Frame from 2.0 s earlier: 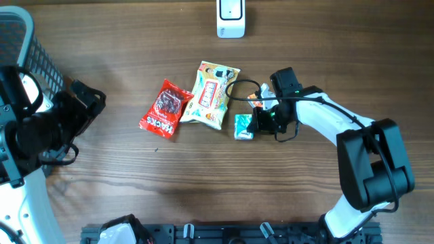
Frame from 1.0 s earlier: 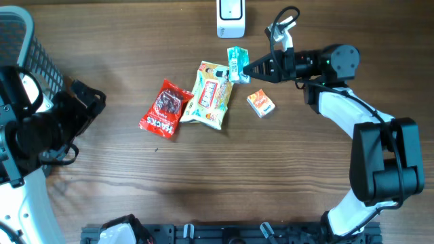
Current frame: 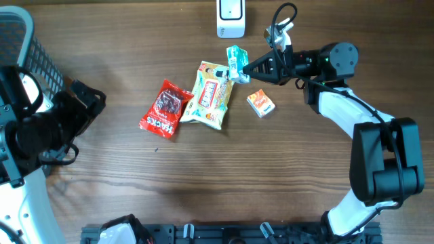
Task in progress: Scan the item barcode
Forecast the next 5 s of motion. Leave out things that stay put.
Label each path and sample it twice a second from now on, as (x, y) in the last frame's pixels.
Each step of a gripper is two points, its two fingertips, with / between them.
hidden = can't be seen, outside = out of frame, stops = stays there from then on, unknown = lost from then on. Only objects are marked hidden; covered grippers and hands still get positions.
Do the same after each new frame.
teal tissue pack: (238, 64) (246, 48) (258, 28) hidden (234, 4) (372, 49) hidden (422, 89) stops
robot's right gripper: (244, 71)/(244, 71) (244, 51)/(244, 52) (278, 11)/(279, 11) outside (234, 5)/(235, 5) (374, 58)/(375, 57) (428, 102)/(431, 103) (425, 61)/outside (311, 43)/(334, 57) (254, 107)/(279, 100) (245, 107)/(254, 102)

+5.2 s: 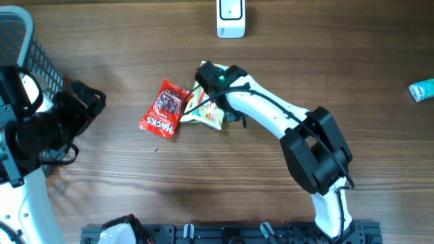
orange tissue pack: hidden hidden hidden (256, 108) (262, 115) (269, 121) (267, 122) (255, 111) (244, 71) (252, 37) (250, 38)
robot's right gripper: (247, 109)/(256, 104) (252, 109)/(259, 105) (254, 107)/(261, 104) (239, 101)/(239, 101) (252, 119)/(252, 119) (283, 111)/(301, 121) (265, 121)/(277, 124) (250, 119)/(250, 119) (237, 67)/(237, 67) (255, 39)/(255, 40) (254, 39)/(254, 40)

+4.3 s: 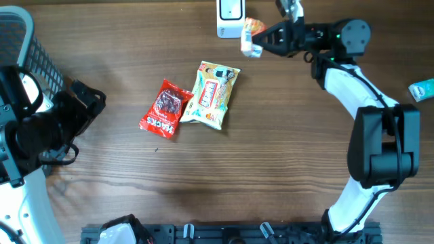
orange tissue pack: (252, 37) (251, 38) (249, 38) (243, 43) (242, 40) (262, 36) hidden hidden hidden (403, 35) hidden
robot's right gripper: (253, 41)/(253, 41) (254, 39)/(254, 40) (254, 39)/(254, 40) (243, 46)/(243, 46) (243, 41)/(243, 42) (264, 40)/(264, 41) (275, 3)/(277, 3) (234, 12)/(234, 10) (294, 1)/(295, 0) (421, 61)/(422, 60) (433, 80)/outside

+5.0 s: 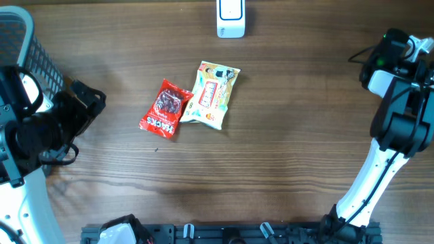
large yellow and white pouch: (210, 95) (210, 95) (210, 95) (210, 95) (212, 98) (220, 115) (223, 122) (224, 124) stops
robot's right gripper: (433, 80)/outside (409, 89)/(433, 83) (322, 53)/(354, 59) (246, 74)/(269, 83) (205, 109)/(205, 109) (243, 136)/(243, 136) (221, 116)/(221, 116) (222, 141)/(223, 141) (214, 99)/(214, 99) (221, 104)/(221, 104) (221, 105)/(221, 105)

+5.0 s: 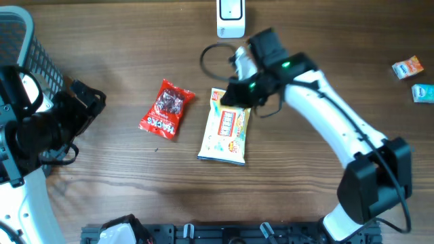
large yellow and white pouch: (226, 126) (231, 124) (237, 123) (240, 122) (242, 121) (249, 117) (246, 115) (220, 115) (220, 115) (220, 115) (224, 113)
robot's right gripper: (221, 105)/(221, 105) (232, 139)/(232, 139) (234, 120)/(256, 118) (227, 142)/(255, 127) (218, 138)/(243, 121) (234, 131)/(242, 125) (230, 119)/(230, 118) (240, 91)/(240, 91) (198, 137)/(227, 123) (192, 148)/(219, 130) (194, 131)/(218, 114)

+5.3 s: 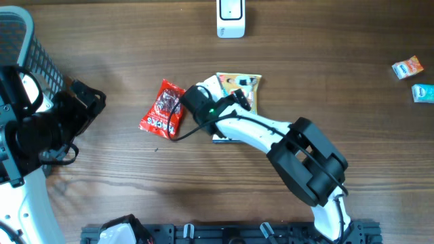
large yellow and white pouch: (237, 108) (250, 110) (215, 122) (230, 129) (249, 130) (250, 130) (251, 130) (252, 130) (252, 130) (250, 130) (242, 130)
robot's right gripper: (217, 110)/(242, 97) (235, 110)/(235, 110) (209, 99)/(209, 99) (253, 127)/(253, 127) (271, 109)/(275, 109) (245, 112)/(245, 112) (253, 107)/(260, 111) (242, 139)/(247, 142) (263, 100)/(280, 111) (266, 124)/(284, 138) (245, 119)/(256, 135)

